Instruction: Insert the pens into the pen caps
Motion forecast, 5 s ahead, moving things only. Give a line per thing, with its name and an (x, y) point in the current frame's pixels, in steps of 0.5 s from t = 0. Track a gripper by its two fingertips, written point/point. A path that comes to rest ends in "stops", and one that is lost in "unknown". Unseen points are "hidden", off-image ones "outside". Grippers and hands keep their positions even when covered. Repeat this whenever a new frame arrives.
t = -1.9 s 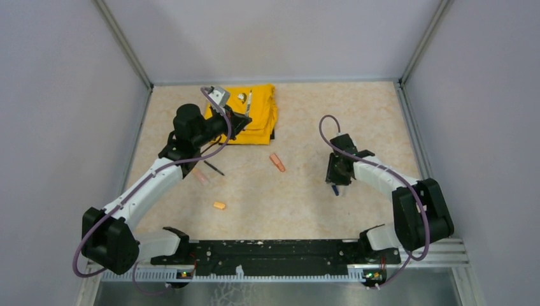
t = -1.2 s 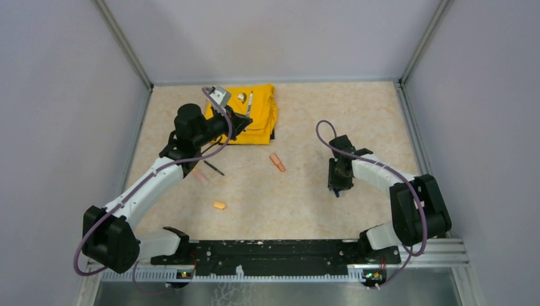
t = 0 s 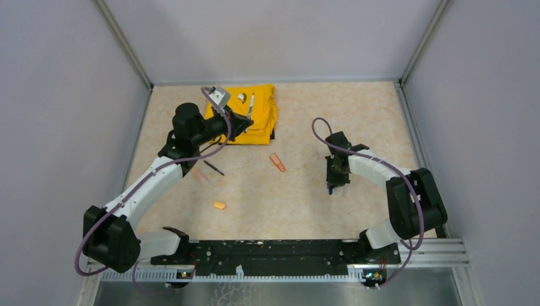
white marker pen: (250, 112) (248, 114) (246, 112) (250, 114) (269, 117) (279, 122) (284, 128) (288, 134) stops
blue pen cap: (331, 189) (315, 155) (308, 125) (306, 120) (307, 114) (315, 107) (310, 104) (305, 106) (302, 108) stops
robot's left gripper: (252, 120)/(252, 120) (252, 121)/(252, 121) (250, 119)/(250, 119) (253, 122)/(253, 122) (275, 123)/(275, 123) (284, 127)/(284, 127) (287, 136)/(287, 136) (290, 142)/(290, 142) stops
robot's right gripper: (329, 186)/(331, 187) (314, 150)/(316, 150) (309, 120)/(310, 119) (307, 114)/(309, 114) (309, 109)/(310, 108) (320, 100)/(321, 99) (313, 98)/(314, 96) (306, 101)/(307, 99) (303, 103)/(304, 101) stops

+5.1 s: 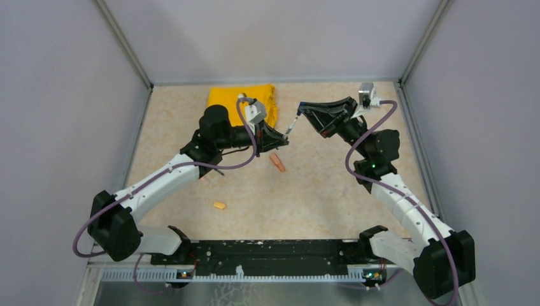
white marker pen: (288, 133) (287, 133) (286, 132) (285, 132) (286, 132) (286, 132) (286, 132) (286, 133) (285, 134) (284, 136) (280, 144)
blue pen cap: (300, 110) (298, 112) (296, 113) (293, 118) (293, 118) (294, 118) (294, 119) (293, 120) (293, 121) (292, 124) (288, 132)
robot's right gripper: (300, 105)/(301, 103) (298, 106)/(299, 105) (296, 108)/(297, 107) (294, 116)/(296, 113) (296, 116)/(304, 107) (299, 95)/(307, 91) (291, 105)/(297, 104) (290, 106)/(294, 105) (289, 109)/(291, 108) (289, 110)/(290, 109) (285, 117)/(287, 117)

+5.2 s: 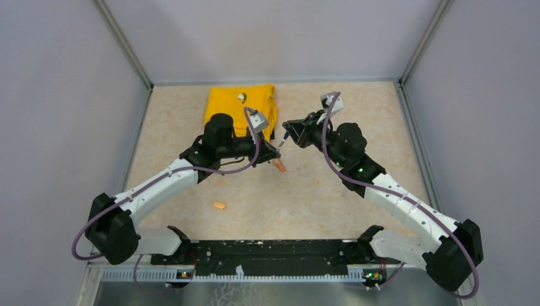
white marker pen: (278, 148) (277, 158) (277, 152) (278, 143) (278, 141) (279, 147) (279, 147) (279, 150) (278, 159) (276, 170) (281, 155)
blue pen cap: (286, 135) (284, 145) (284, 139) (283, 130) (282, 127) (284, 133) (284, 134) (285, 137) (285, 146) (284, 158) (287, 142)
robot's left gripper: (281, 153)/(281, 153) (278, 162)/(278, 162) (277, 161)/(277, 161) (282, 147)/(282, 147) (281, 145)/(281, 145) (283, 152)/(283, 152) (283, 152)/(283, 152) (282, 154)/(282, 154) (280, 163)/(280, 163) (278, 175)/(278, 175) (284, 160)/(284, 160)
robot's right gripper: (283, 125)/(285, 124) (281, 136)/(282, 135) (278, 135)/(280, 134) (279, 121)/(283, 120) (283, 117)/(292, 113) (279, 118)/(290, 114) (281, 122)/(284, 121) (281, 124)/(283, 123) (283, 137)/(285, 137) (280, 151)/(282, 151) (286, 131)/(288, 130)

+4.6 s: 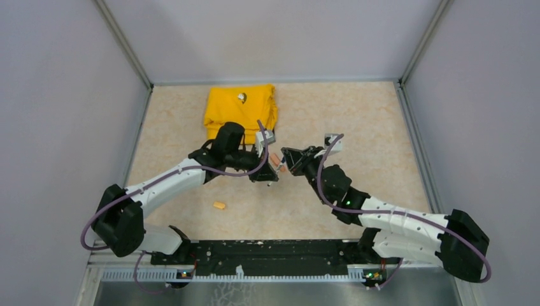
white marker pen: (276, 172) (280, 155) (269, 161) (263, 165) (263, 168) (272, 169) stops
blue pen cap: (284, 161) (285, 141) (270, 145) (260, 150) (259, 155) (267, 157) stops
robot's left gripper: (278, 175)/(278, 175) (284, 154)/(284, 154) (271, 169)/(271, 169) (267, 173)/(267, 173) (268, 176)/(268, 176) (267, 177)/(270, 175) (252, 163)/(257, 162) (212, 164)/(218, 160) (210, 169)/(216, 165) (212, 166)/(217, 164) (216, 164)/(217, 163)
robot's right gripper: (282, 151)/(283, 151) (284, 124)/(290, 122) (295, 129)/(307, 126) (299, 144)/(311, 144) (305, 154)/(317, 155) (308, 156)/(320, 158) stops

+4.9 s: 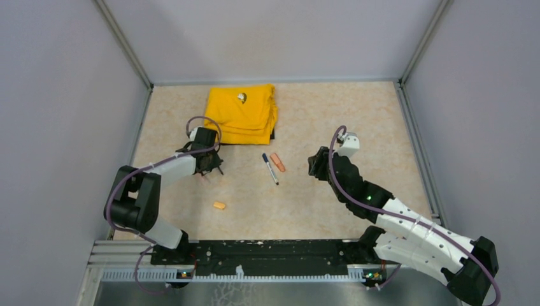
thin dark pen: (217, 164) (222, 161) (235, 151) (251, 146) (265, 142) (269, 143) (276, 142) (289, 139) (283, 144) (278, 149) (277, 150)
robot's left gripper: (215, 164)/(217, 163) (221, 160)/(222, 159) (235, 149)/(237, 148) (257, 144)/(258, 144) (265, 144)/(266, 144) (268, 146)/(268, 146) (265, 144)/(269, 145) (258, 127)/(264, 132) (257, 118)/(265, 126) (271, 137)/(276, 146) (276, 144)/(280, 152)
robot's right gripper: (310, 158)/(322, 159) (310, 158)/(322, 159) (287, 159)/(297, 159) (263, 158)/(270, 158) (260, 159)/(267, 159) (260, 156)/(262, 156) (266, 152)/(267, 152) (290, 137)/(291, 136) (293, 134)/(294, 133) (289, 140)/(288, 139) (288, 140)/(287, 139)

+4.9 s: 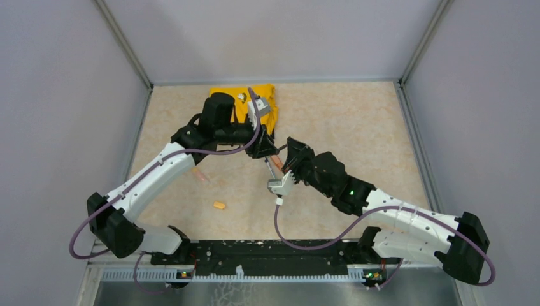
thin dark pen: (277, 150) (276, 150) (277, 143) (269, 135) (255, 126) (241, 116) (237, 117) (241, 119) stops
robot's left gripper: (275, 144)/(280, 152) (281, 151)/(282, 154) (280, 151)/(280, 151) (272, 139)/(272, 139) (245, 119)/(245, 119) (239, 119)/(239, 119) (239, 121)/(239, 121) (242, 125)/(242, 125) (251, 118)/(251, 118) stops
robot's right gripper: (288, 140)/(287, 139) (286, 140)/(286, 139) (287, 142)/(285, 138) (298, 145)/(300, 137) (308, 147)/(318, 142) (329, 156)/(343, 160) (348, 175)/(360, 182) (343, 181)/(354, 187) (343, 185)/(352, 190) stops

